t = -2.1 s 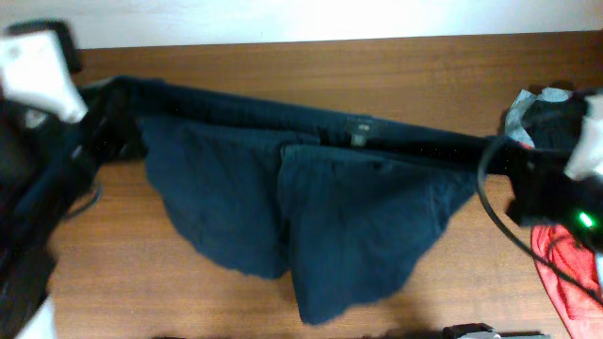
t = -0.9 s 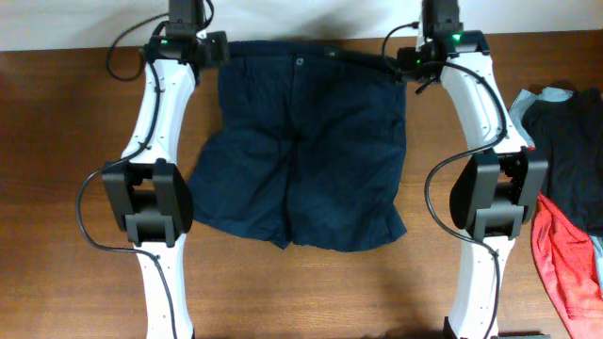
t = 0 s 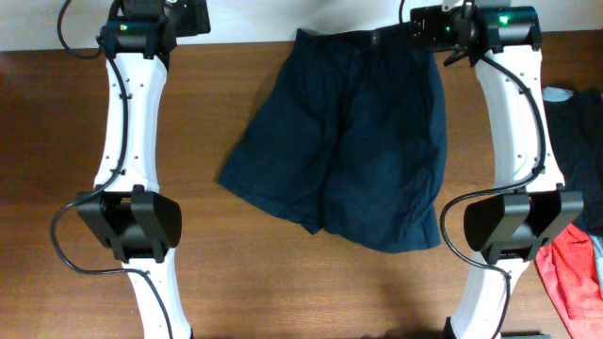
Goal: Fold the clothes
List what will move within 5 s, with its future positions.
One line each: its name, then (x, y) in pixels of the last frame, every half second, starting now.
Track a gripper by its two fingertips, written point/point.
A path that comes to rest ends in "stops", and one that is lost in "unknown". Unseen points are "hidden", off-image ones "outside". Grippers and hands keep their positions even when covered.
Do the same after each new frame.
navy blue shorts: (351, 144) (352, 144) (354, 144) (356, 144) (357, 144) (357, 144) (357, 144) (357, 143) (359, 141) (367, 137) (367, 137)
robot's left gripper: (148, 13)/(199, 9) (152, 22)/(202, 19) (164, 29)/(212, 26) (175, 31)/(223, 29) (200, 50)/(244, 50) (194, 53)/(238, 54) stops
robot's right gripper: (415, 25)/(464, 18) (412, 29)/(460, 22) (395, 61)/(435, 59) (409, 44)/(445, 49) (419, 50)/(446, 56) (456, 45)/(456, 45) (446, 122)/(447, 122) (423, 184)/(423, 184) (450, 181)/(450, 181) (470, 133)/(471, 133) (419, 66)/(419, 66)

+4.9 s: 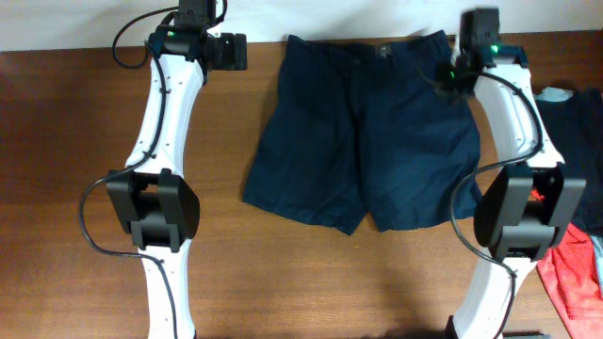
navy blue shorts: (367, 137) (367, 137) (376, 146) (383, 155) (384, 161) (385, 167) (375, 172) (357, 176) (339, 180) (335, 182) (330, 183)
robot's right gripper: (448, 83)/(448, 83) (345, 66)/(346, 66) (309, 106)/(309, 106) (316, 154)/(316, 154) (317, 146)/(317, 146) (368, 95)/(368, 95) (384, 96)/(385, 96) (358, 104)/(358, 104) (295, 128)/(295, 128) (299, 110)/(299, 110) (342, 136)/(342, 136)

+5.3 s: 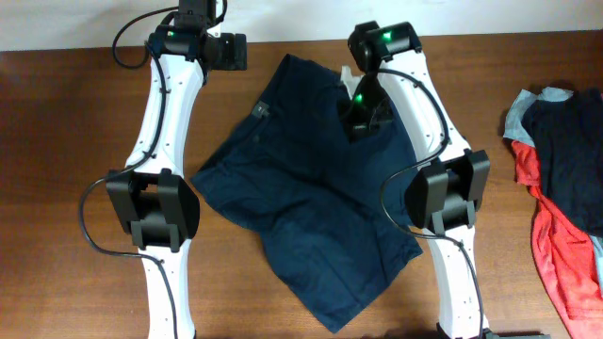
navy blue shorts: (328, 185) (328, 185) (328, 185) (328, 185) (331, 184) (336, 184) (336, 184) (336, 184) (336, 184) (339, 184) (357, 178)
robot's right gripper: (350, 141)/(350, 141) (381, 180)/(382, 180) (396, 222)/(396, 222) (399, 237)/(399, 237) (405, 230)/(407, 231) (438, 194)/(438, 194) (446, 194)/(447, 194) (409, 220)/(410, 220) (384, 229)/(384, 229) (388, 228)/(388, 228) (422, 209)/(422, 209)

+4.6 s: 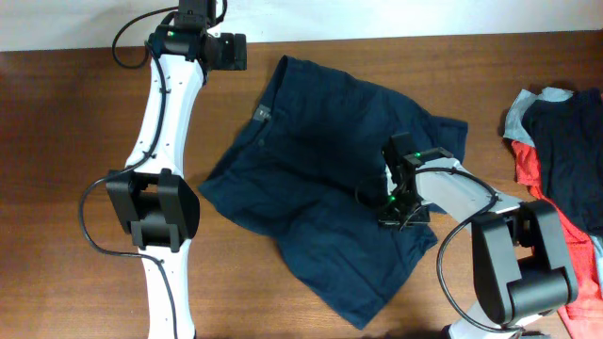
navy blue shorts: (339, 184) (361, 177) stops
robot's right gripper: (392, 226)/(393, 226) (427, 201)/(427, 201) (438, 171)/(438, 171) (419, 164)/(465, 171) stops

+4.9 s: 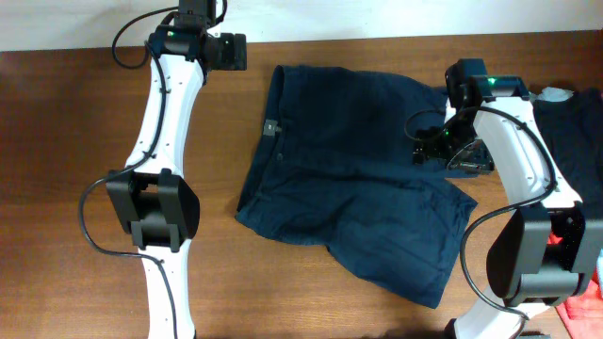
robot's left gripper: (193, 53)/(237, 54) (193, 53)/(237, 54) (193, 53)/(237, 54) (193, 53)/(237, 54) (193, 53)/(237, 54) (193, 53)/(237, 54) (193, 53)/(237, 54) (193, 53)/(237, 53) (193, 89)/(233, 90) (218, 118)/(237, 124) (260, 131)/(290, 149)
robot's right gripper: (419, 164)/(465, 171) (419, 164)/(465, 171) (419, 164)/(465, 171) (419, 164)/(465, 171) (419, 164)/(465, 171) (419, 164)/(465, 171) (419, 164)/(465, 171) (418, 154)/(463, 161) (407, 130)/(443, 138) (440, 176)/(440, 176) (472, 209)/(473, 210)

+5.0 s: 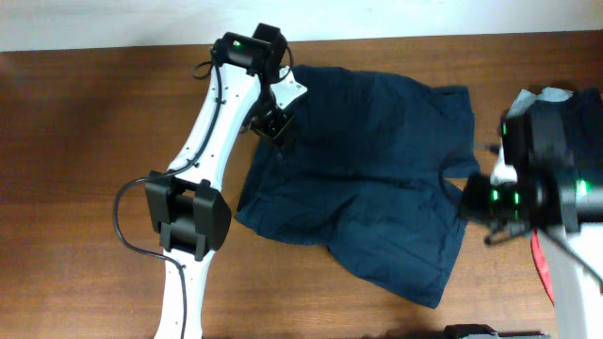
robot's left gripper: (260, 131)/(290, 149) (246, 145)/(280, 159) (249, 159)/(283, 171) (249, 177)/(279, 186) (251, 174)/(282, 184) (235, 176)/(276, 187) (239, 177)/(280, 187) (243, 192)/(280, 200) (243, 193)/(280, 201) (245, 194)/(279, 201) (254, 199)/(267, 202)
robot's right gripper: (472, 209)/(473, 210) (443, 247)/(459, 255) (429, 265)/(446, 276) (422, 267)/(448, 285) (426, 267)/(454, 289) (421, 273)/(448, 294) (417, 278)/(442, 301) (417, 282)/(441, 302) (416, 289)/(439, 309) (421, 294)/(435, 307) (428, 301)/(428, 301)

